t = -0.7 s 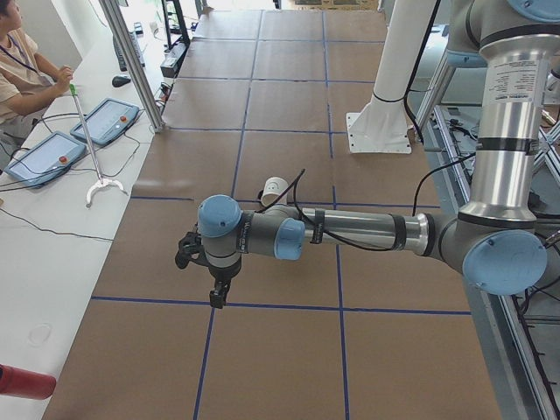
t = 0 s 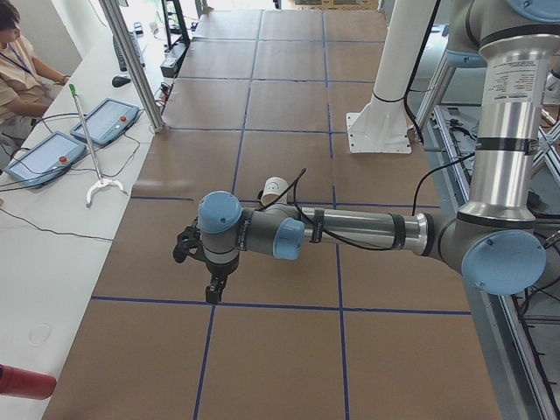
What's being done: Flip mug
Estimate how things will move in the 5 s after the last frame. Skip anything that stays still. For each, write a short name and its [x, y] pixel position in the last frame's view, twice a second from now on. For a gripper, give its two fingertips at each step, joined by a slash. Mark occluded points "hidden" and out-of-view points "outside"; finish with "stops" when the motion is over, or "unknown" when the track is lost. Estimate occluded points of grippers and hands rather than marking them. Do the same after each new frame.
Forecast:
white mug with black handle: [273, 192] [273, 192] [273, 192] [273, 192] [273, 192] [273, 192] [271, 181] [269, 169] [266, 157] hidden [268, 110]
black robot gripper: [210, 303]/[214, 304] [230, 265]/[234, 266] [250, 227]/[254, 227] [270, 189]/[273, 189] [271, 186]/[274, 185] [272, 184]/[275, 182] [270, 177]/[273, 175] [267, 169]/[272, 168] [264, 157]/[269, 157] [263, 125]/[266, 124] [264, 102]/[267, 100]

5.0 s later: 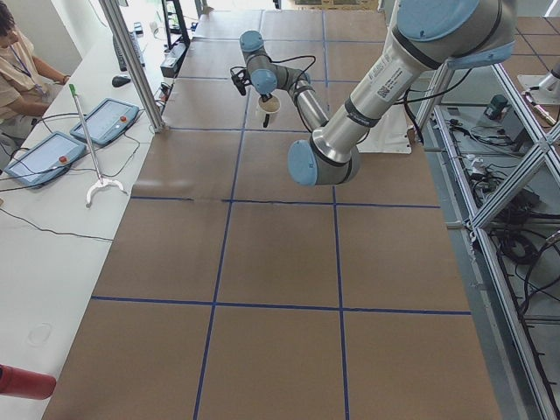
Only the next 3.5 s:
white mug with black handle: [268, 109] [274, 115] [280, 120] stops
black robot gripper: [264, 102]/[267, 100] [267, 107]/[270, 106] [270, 113]/[273, 112] [251, 147]/[256, 146] [212, 205]/[220, 207] [201, 248]/[211, 251] [210, 280]/[219, 283] [218, 309]/[227, 311]

